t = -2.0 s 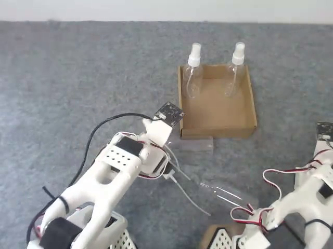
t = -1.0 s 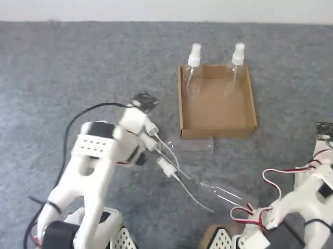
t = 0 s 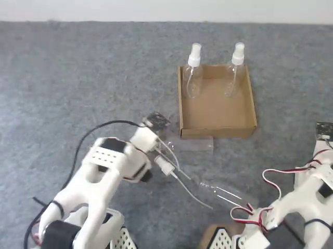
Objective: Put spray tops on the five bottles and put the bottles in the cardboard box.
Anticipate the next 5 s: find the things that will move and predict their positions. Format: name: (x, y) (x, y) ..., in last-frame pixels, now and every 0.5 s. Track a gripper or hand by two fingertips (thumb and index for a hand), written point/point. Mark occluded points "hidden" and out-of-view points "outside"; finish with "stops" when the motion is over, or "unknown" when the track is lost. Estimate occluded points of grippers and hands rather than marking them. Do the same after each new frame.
white spray top with tube: (174, 175) (174, 175) (174, 175) (174, 175) (174, 175) (174, 175) (173, 175) (152, 187) (133, 192) stops
left gripper: (135, 181)/(150, 176) (145, 171)/(160, 165) (158, 177)/(173, 170) (146, 179)/(161, 174) (144, 170)/(159, 164) (156, 170)/(171, 161) (156, 170)/(171, 162) (143, 176)/(158, 172) (125, 177)/(142, 175) (124, 179)/(141, 181) (124, 180)/(141, 181)

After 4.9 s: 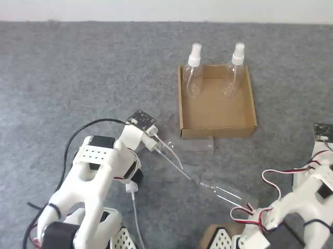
white spray top with tube: (133, 192) (132, 196) (131, 198) (129, 198) (128, 198) (127, 198) (125, 200) (123, 204) (123, 204) (125, 205) (114, 219)
left gripper: (124, 179)/(141, 179) (124, 184)/(141, 185) (123, 186)/(141, 186) (121, 186)/(138, 187) (120, 186)/(137, 187) (117, 184)/(135, 185) (117, 186)/(134, 186) (123, 185)/(140, 187) (109, 189)/(124, 193) (114, 195)/(129, 201) (106, 178)/(121, 182)

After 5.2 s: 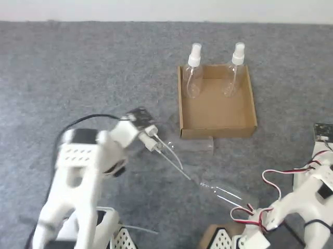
white spray top with tube: (110, 225) (108, 225) (107, 225) (107, 225) (107, 225) (95, 171) (90, 138) (89, 133) stops
left gripper: (103, 172)/(118, 175) (103, 155)/(115, 156) (107, 145)/(118, 144) (113, 149)/(124, 148) (114, 159)/(125, 158) (114, 161)/(125, 159) (114, 161)/(125, 159) (115, 161)/(126, 160) (116, 162)/(126, 161) (81, 145)/(95, 141) (73, 140)/(89, 127)
right gripper: (307, 181)/(324, 182) (307, 181)/(324, 182) (307, 181)/(323, 182) (306, 182)/(323, 183) (306, 182)/(323, 183) (306, 182)/(323, 184) (306, 184)/(322, 185) (304, 185)/(320, 186) stops
human hand: outside outside outside outside (77, 231)/(74, 210) (74, 198)/(72, 179) outside outside outside outside outside

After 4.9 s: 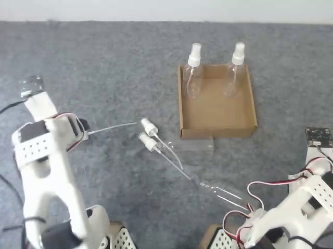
white spray top with tube: (89, 133) (89, 133) (89, 135) (86, 138) (79, 139) (74, 150) (72, 156) (72, 155) (73, 156) (74, 159) (74, 161)
left gripper: (73, 140)/(89, 127) (76, 141)/(88, 126) (79, 142)/(95, 129) (74, 144)/(89, 133) (67, 143)/(81, 136) (62, 142)/(79, 136) (55, 156)/(70, 146) (50, 162)/(64, 149) (54, 157)/(70, 147) (63, 152)/(79, 148) (73, 146)/(89, 149)

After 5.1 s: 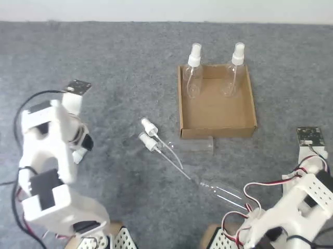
white spray top with tube: (74, 161) (73, 163) (73, 163) (92, 163) (102, 166) (113, 169) (122, 172) (121, 172) (119, 164) stops
left gripper: (74, 145)/(91, 149) (72, 148)/(90, 154) (75, 150)/(87, 155) (96, 147)/(108, 151) (108, 152)/(120, 157) (120, 157)/(133, 162) (129, 160)/(141, 166) (124, 159)/(134, 164) (119, 150)/(131, 154) stops
right gripper: (297, 187)/(313, 187) (297, 187)/(313, 187) (297, 187)/(313, 187) (297, 186)/(314, 186) (297, 188)/(314, 188) (297, 190)/(313, 189) (296, 191)/(313, 190) (294, 194)/(310, 192) (296, 186)/(313, 185) (296, 179)/(314, 179) (293, 176)/(312, 177)

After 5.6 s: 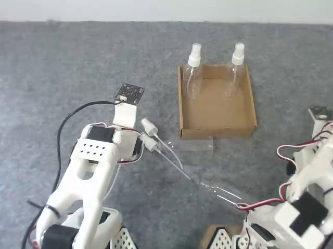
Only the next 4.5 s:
white spray top with tube: (119, 165) (107, 130) (91, 84) (91, 80) (108, 85) (125, 98) (141, 111) (147, 120) (146, 125) (148, 126)
clear plastic bottle: hidden hidden (170, 139) hidden hidden hidden (162, 145) (160, 144) (157, 142) (156, 142)
left gripper: (118, 152)/(130, 155) (100, 117)/(115, 117) (78, 71)/(96, 67) (75, 64)/(91, 56) (94, 69)/(109, 61) (114, 84)/(129, 80) (133, 99)/(149, 99) (138, 108)/(158, 111) (126, 104)/(153, 108) (113, 93)/(142, 95)
right gripper: (289, 173)/(310, 175) (235, 154)/(253, 148) (160, 145)/(177, 129) (136, 159)/(156, 142) (131, 157)/(152, 139) (136, 152)/(155, 134) (141, 147)/(159, 128) (142, 145)/(159, 125) (140, 145)/(157, 126) (139, 144)/(157, 126)

